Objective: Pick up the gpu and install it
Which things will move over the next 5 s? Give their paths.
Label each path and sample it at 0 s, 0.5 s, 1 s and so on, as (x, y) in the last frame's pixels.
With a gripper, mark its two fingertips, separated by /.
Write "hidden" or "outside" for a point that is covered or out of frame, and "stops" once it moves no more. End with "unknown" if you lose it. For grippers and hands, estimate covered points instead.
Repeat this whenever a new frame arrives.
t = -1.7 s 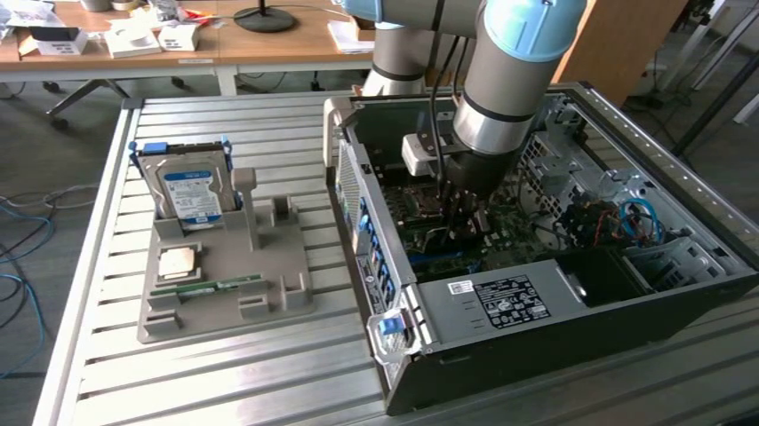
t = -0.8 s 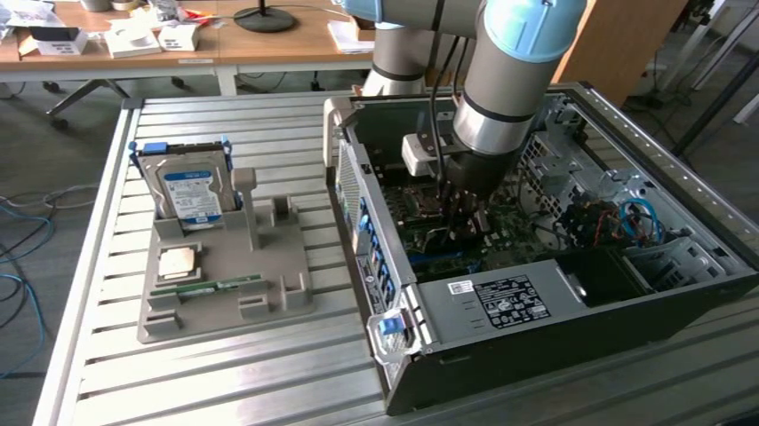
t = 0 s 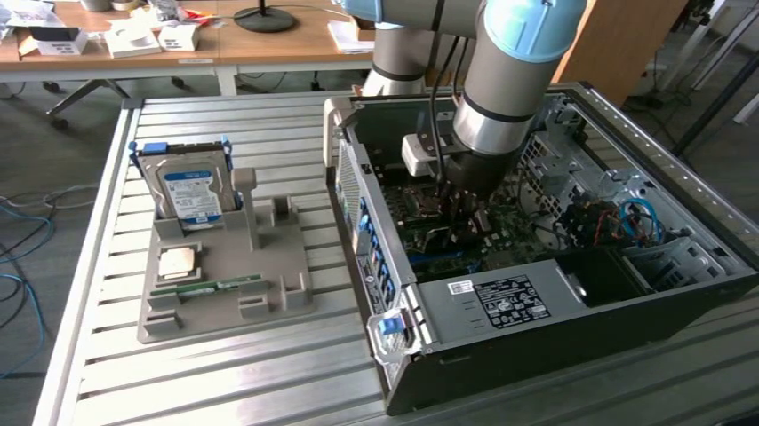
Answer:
gripper: (416, 245)/(423, 263) (416, 245)/(423, 263) (417, 243)/(424, 261) (418, 240)/(425, 258) (420, 235)/(427, 254) (422, 230)/(429, 249) (424, 227)/(431, 245) (425, 222)/(433, 241) (427, 218)/(435, 237) (430, 213)/(438, 231) (432, 207)/(440, 226)

